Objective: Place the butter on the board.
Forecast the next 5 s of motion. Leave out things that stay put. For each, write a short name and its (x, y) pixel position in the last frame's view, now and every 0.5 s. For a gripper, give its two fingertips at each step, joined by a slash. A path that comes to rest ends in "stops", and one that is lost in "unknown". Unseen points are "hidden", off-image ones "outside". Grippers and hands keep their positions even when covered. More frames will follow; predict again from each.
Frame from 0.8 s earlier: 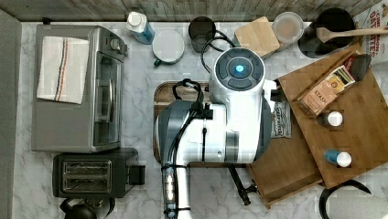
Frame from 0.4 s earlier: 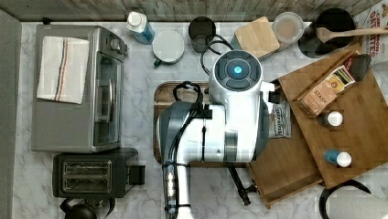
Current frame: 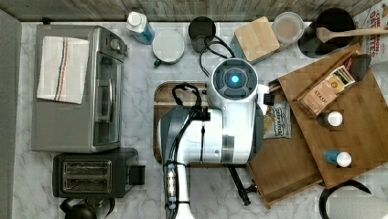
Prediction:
gripper: (222, 109)/(219, 105) (206, 120)/(202, 116) (184, 129)/(181, 125) (179, 134)/(176, 130) (177, 128)/(174, 124) (176, 132)/(174, 129) (177, 137)/(175, 133) (180, 146)/(173, 134) (181, 150)/(168, 130) stops

